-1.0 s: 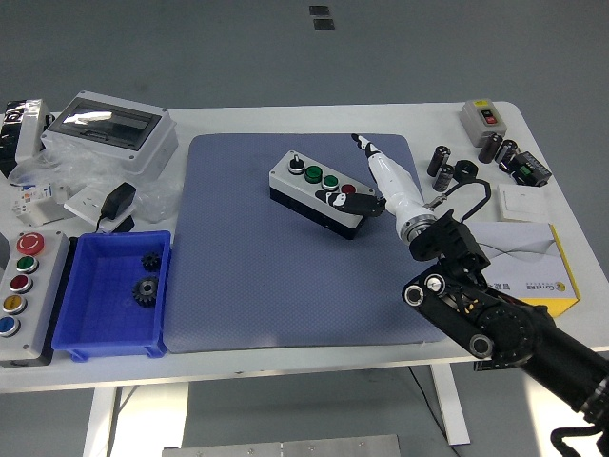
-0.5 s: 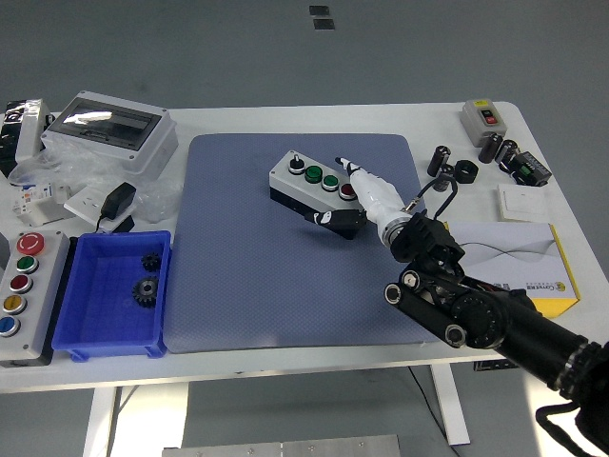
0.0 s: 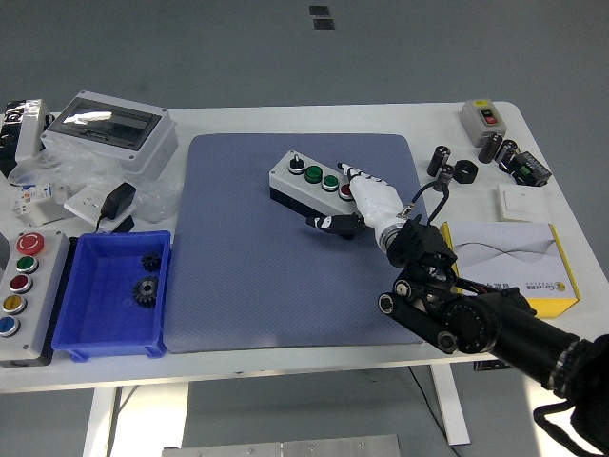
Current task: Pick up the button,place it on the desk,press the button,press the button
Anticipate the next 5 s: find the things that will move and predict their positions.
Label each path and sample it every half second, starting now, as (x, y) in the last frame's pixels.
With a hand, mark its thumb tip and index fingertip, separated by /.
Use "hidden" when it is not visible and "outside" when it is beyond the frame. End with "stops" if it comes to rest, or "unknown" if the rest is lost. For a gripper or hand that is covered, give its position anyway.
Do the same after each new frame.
grey four-button control box: (321, 194) (321, 196) (321, 193) (311, 223) (293, 269) (299, 266) (302, 265) (306, 271) (311, 270) (317, 267) (318, 266)
white and black robot hand: (307, 221)/(339, 165) (316, 224)/(343, 173) (318, 219)/(344, 169) (316, 249)/(331, 193) (305, 296)/(304, 234) (310, 292)/(312, 233) (313, 290)/(315, 230) (323, 292)/(313, 236) (331, 290)/(320, 233) (338, 288)/(327, 232) (340, 288)/(330, 228)

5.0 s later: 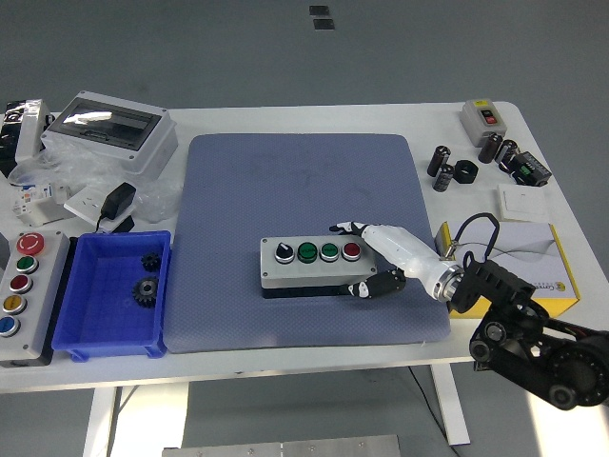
white and black robot hand: (340, 288)/(330, 228) (340, 287)/(331, 226) (344, 280)/(338, 213) (371, 223)/(374, 149) (387, 246)/(369, 212) (354, 259)/(337, 238) (342, 264)/(326, 243) (345, 258)/(330, 239) (358, 191)/(345, 168) (443, 98)/(445, 68) (472, 101)/(489, 73)

